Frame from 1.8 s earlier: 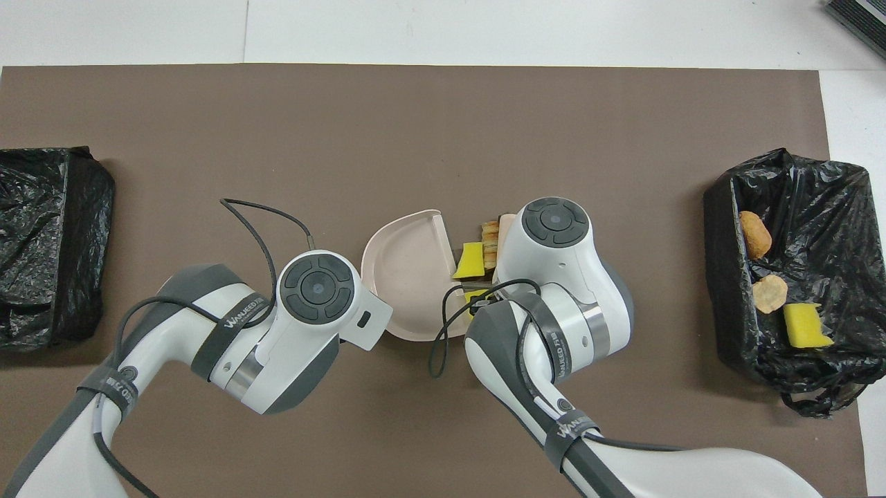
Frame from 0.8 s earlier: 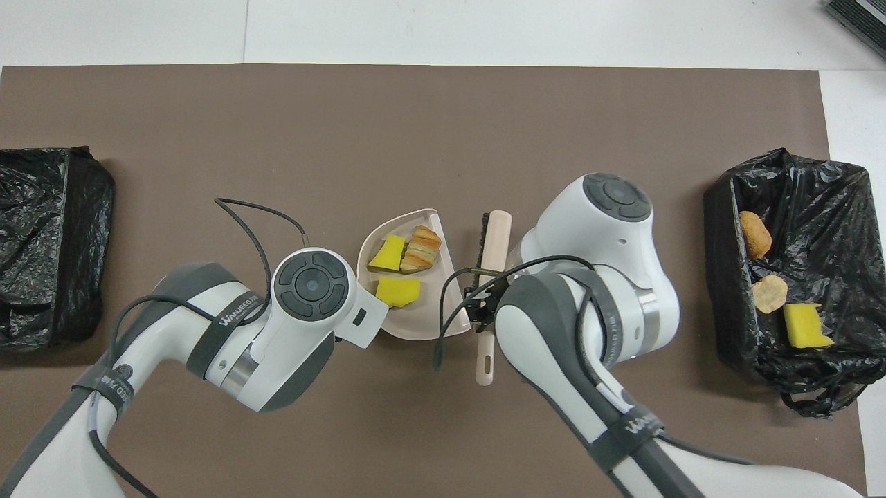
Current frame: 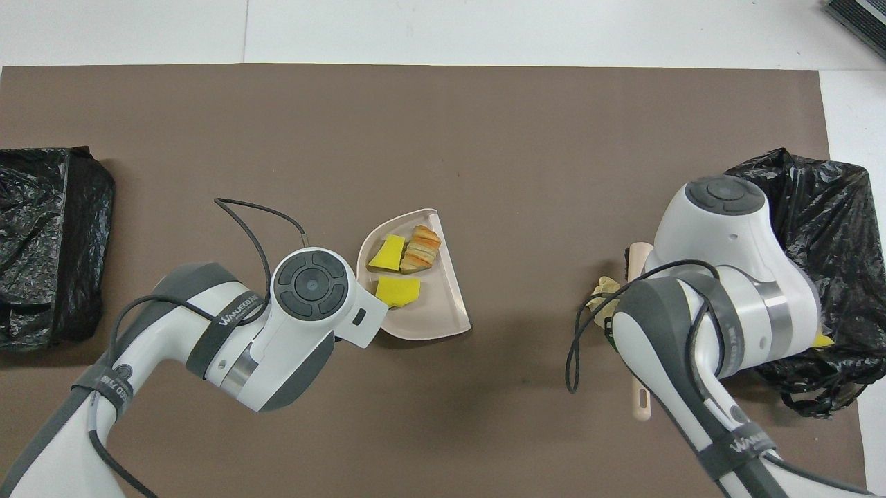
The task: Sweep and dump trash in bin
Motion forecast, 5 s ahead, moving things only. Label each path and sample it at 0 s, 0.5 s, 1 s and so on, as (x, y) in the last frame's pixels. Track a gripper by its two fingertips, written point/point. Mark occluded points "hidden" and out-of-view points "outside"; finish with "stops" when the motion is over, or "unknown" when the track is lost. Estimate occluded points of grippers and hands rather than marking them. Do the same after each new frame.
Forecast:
beige hand brush: (640, 326) (646, 351) hidden hidden (455, 326) (493, 315) (538, 305) (597, 300) (581, 320) (530, 326) (491, 332)
larger yellow sponge piece: (399, 290) (396, 292) (396, 292) (394, 294) (384, 296) stops
striped pastry piece: (421, 249) (418, 250) (418, 250) (417, 253) (408, 253) stops
small croissant piece: (605, 300) (605, 300) (559, 288) (500, 280) (423, 282) (440, 288) (461, 291) (475, 293) (482, 293) (480, 293) (466, 295)
robot's right gripper: (648, 362)/(631, 360) (651, 390)/(635, 389) (586, 368)/(571, 367) (507, 356)/(493, 357) (462, 361)/(448, 364) (509, 351)/(496, 355) (600, 334)/(586, 337) (651, 332)/(638, 336) (599, 347)/(587, 352) (533, 360)/(520, 362) (472, 367)/(459, 366)

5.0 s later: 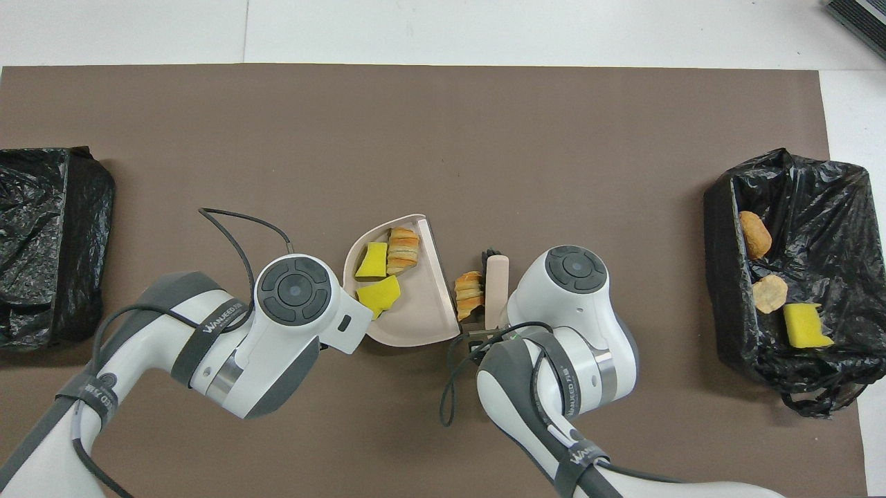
beige dustpan: (390, 282) (390, 282) (388, 280) (379, 277) (320, 262) (227, 242) (128, 234) (66, 236) (4, 234) (1, 263) hidden
beige hand brush: (494, 332) (449, 337) (446, 332) (488, 320) (589, 315) (652, 324) (611, 340) (559, 347) (487, 356) hidden hidden
small yellow sponge piece: (372, 260) (371, 260) (370, 259) (364, 255) (307, 235) (215, 214) (117, 209) (55, 212) hidden hidden hidden
larger yellow sponge piece: (378, 293) (374, 292) (374, 292) (369, 290) (308, 275) (216, 256) (120, 252) (61, 257) (0, 246) hidden hidden
striped pastry piece: (403, 250) (403, 249) (402, 248) (396, 244) (344, 226) (256, 205) (158, 197) (98, 199) (12, 195) hidden hidden
small croissant piece: (469, 295) (424, 293) (405, 292) (406, 291) (348, 278) (258, 260) (164, 254) (108, 256) (25, 256) hidden (6, 270)
robot's left gripper: (312, 317)/(308, 300) (312, 317)/(308, 300) (312, 317)/(308, 300) (303, 311)/(298, 293) (238, 293)/(235, 274) (121, 264)/(119, 243) (23, 273)/(19, 251) outside outside outside outside
robot's right gripper: (476, 366)/(462, 366) (427, 375)/(414, 375) (445, 369)/(432, 368) (500, 357)/(486, 357) (608, 349)/(593, 349) (683, 362)/(667, 362) (626, 376)/(610, 379) (527, 387)/(511, 386) (439, 418)/(423, 417) (411, 432)/(395, 432) (409, 457)/(394, 458)

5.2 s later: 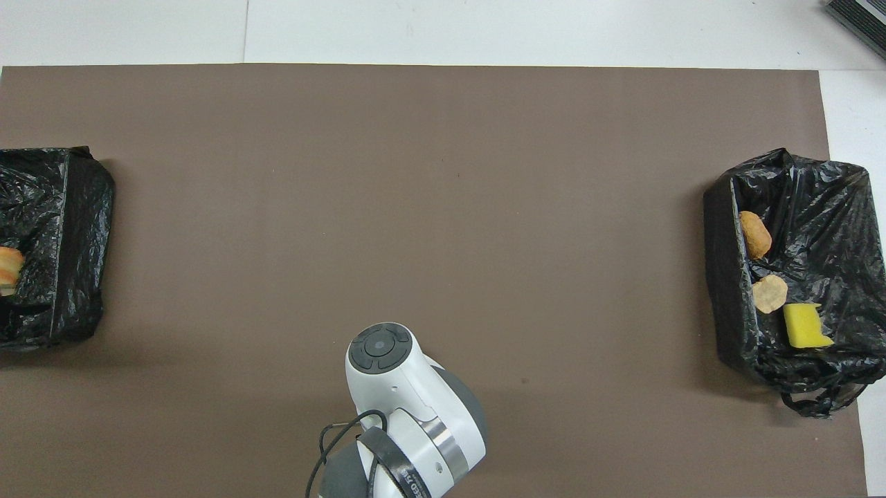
beige dustpan: hidden hidden hidden (7, 231) (105, 217) (258, 195) (358, 192) (396, 203) (421, 220) stops
small croissant piece: (6, 270) (36, 263) (36, 263) hidden hidden hidden (36, 263) stops
robot's left gripper: outside outside outside outside outside (194, 250)/(183, 231) (331, 273)/(313, 266) (389, 278)/(371, 275) (411, 289)/(390, 285) (409, 280)/(358, 273) (339, 257)/(283, 252)
robot's right gripper: (413, 462)/(399, 463) (417, 463)/(401, 464) (436, 451)/(388, 453) (482, 379)/(425, 380) (577, 305)/(523, 313) (674, 255)/(622, 265) (762, 224)/(703, 231) (862, 199)/(791, 202) outside/(816, 230) outside/(812, 230) outside/(810, 235)

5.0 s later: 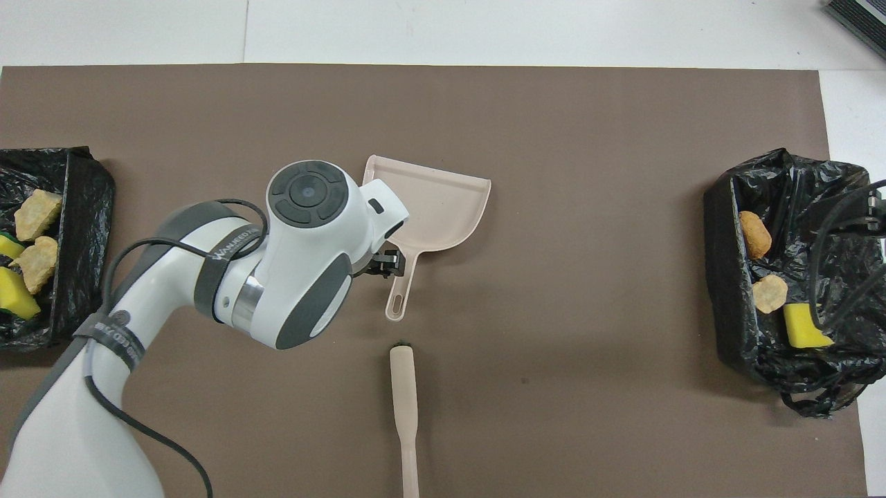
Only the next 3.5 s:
robot's left gripper: (347, 257)/(290, 252) (236, 268)/(172, 252) (151, 262)/(81, 241) (107, 252)/(29, 230) (101, 246)/(24, 226) (100, 244)/(21, 229) stops

